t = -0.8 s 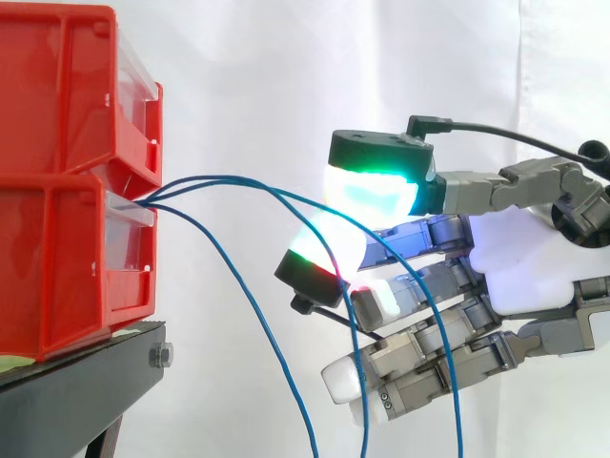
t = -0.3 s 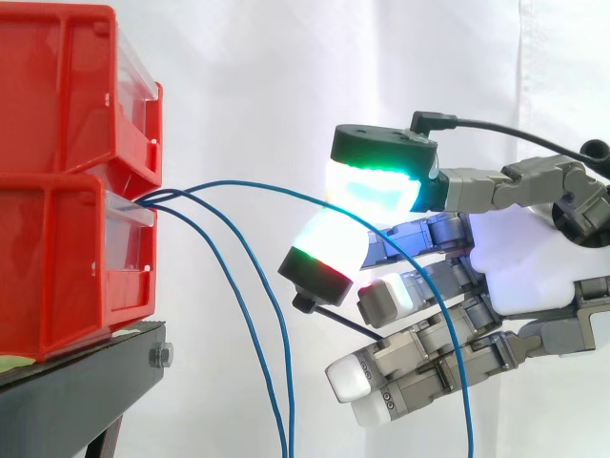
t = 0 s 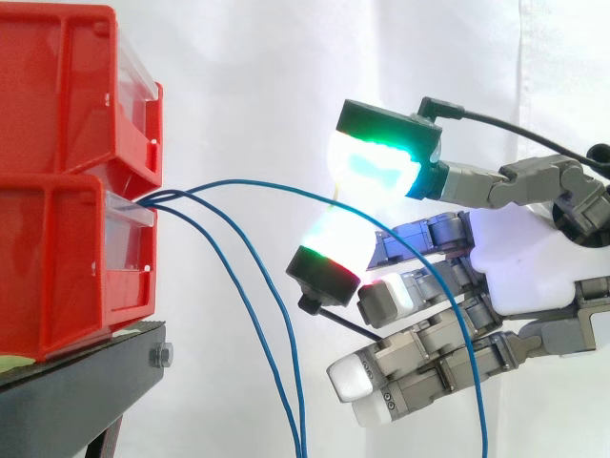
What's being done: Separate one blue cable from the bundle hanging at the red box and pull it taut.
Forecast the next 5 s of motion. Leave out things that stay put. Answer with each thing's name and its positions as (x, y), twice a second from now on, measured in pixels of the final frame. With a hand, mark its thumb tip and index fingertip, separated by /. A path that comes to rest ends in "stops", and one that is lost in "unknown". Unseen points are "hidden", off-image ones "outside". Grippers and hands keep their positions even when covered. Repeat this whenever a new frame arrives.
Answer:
blue cable: (383, 228) (383, 228) (388, 230) (393, 232) (397, 234) (401, 239) (401, 245) (401, 253) stops
five-fingered robot hand: (337, 170)/(333, 227) (343, 183)/(336, 229) (342, 186)/(338, 230) (342, 189)/(339, 231) (341, 191)/(341, 232) (343, 197)/(344, 238) (346, 203)/(347, 244) (347, 211)/(350, 252) (346, 215)/(354, 257) stops

